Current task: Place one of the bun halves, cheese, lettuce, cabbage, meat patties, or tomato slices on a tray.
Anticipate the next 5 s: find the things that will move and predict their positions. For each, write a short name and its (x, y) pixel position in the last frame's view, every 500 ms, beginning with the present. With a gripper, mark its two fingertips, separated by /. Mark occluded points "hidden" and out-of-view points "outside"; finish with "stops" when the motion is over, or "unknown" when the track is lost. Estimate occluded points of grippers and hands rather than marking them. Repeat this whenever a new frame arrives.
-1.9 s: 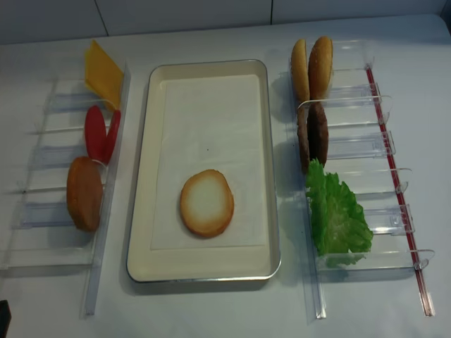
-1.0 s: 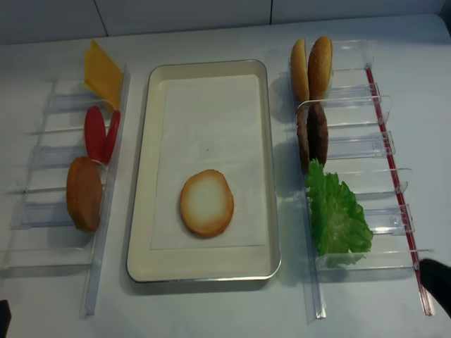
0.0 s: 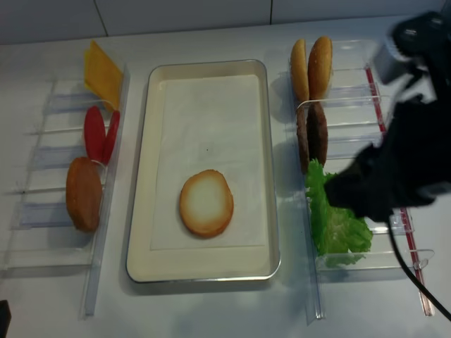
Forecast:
green lettuce leaf: (320, 208) (320, 208) (320, 208) (320, 208) (321, 209) (307, 198) (256, 180) (200, 192) (179, 200) (183, 210) (194, 213)
right gripper: (330, 201)/(327, 184) (310, 183)/(335, 183) (308, 183)/(331, 181) (307, 186)/(327, 183) (311, 190)/(322, 192) (301, 176)/(309, 178) (255, 159)/(261, 163) (199, 172)/(204, 176) (176, 185)/(181, 189) (186, 193)/(191, 196) (197, 193)/(202, 194)

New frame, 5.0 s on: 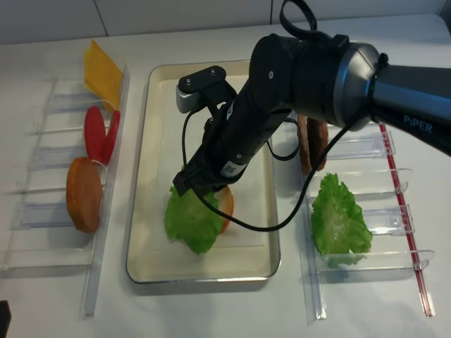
green lettuce leaf: (194, 213) (200, 210) (202, 204) stops
right gripper: (197, 193)/(202, 194) (204, 188)/(209, 189) (206, 183)/(212, 184) (192, 188)/(218, 190) (200, 166)/(218, 169) (273, 97)/(290, 93) (359, 74)/(373, 73) (414, 156)/(413, 139) outside outside outside

